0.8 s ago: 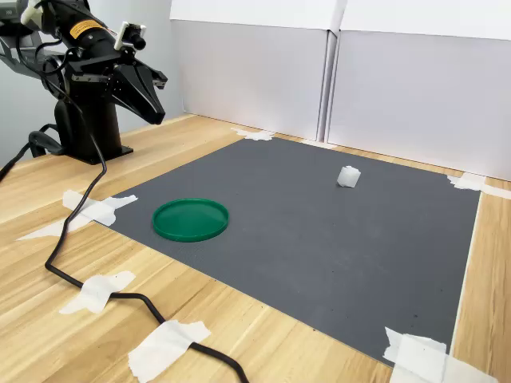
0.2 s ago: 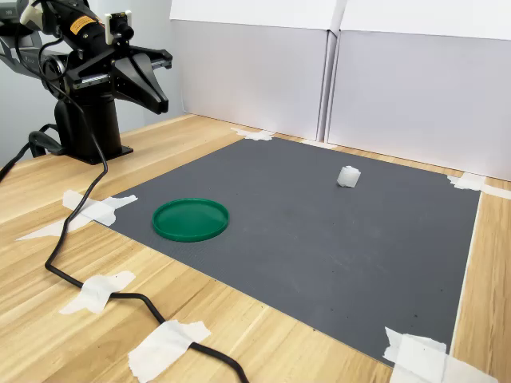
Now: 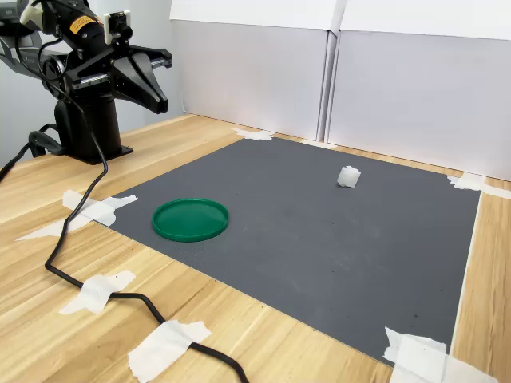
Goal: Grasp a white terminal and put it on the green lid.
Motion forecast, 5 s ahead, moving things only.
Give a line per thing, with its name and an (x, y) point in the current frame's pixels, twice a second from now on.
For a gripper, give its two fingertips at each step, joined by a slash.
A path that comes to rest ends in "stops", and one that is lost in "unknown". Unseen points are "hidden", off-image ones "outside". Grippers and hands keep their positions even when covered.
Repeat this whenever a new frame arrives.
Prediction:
black robot gripper: (161, 110)/(166, 109) (162, 77)/(168, 76) (176, 37)/(182, 37) (205, 72)/(214, 70) (255, 105)/(262, 101) (310, 137)/(314, 131) (354, 172)/(355, 161) (348, 191)/(352, 175) (350, 188)/(353, 178) (250, 179)/(257, 171) (170, 175)/(182, 169)

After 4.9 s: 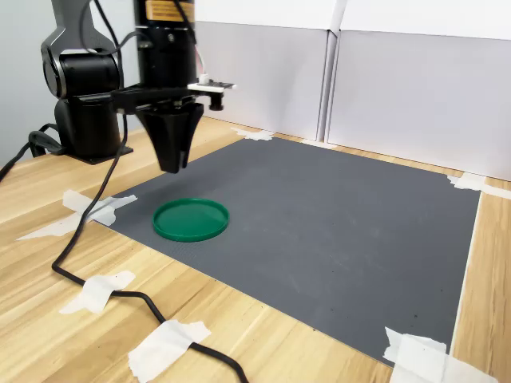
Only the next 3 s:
black robot gripper: (169, 172)/(180, 166) (175, 190)/(190, 179) (180, 209)/(199, 192) (202, 126)/(217, 115) (202, 45)/(209, 43) (169, 73)/(175, 71) (167, 92)/(172, 90)

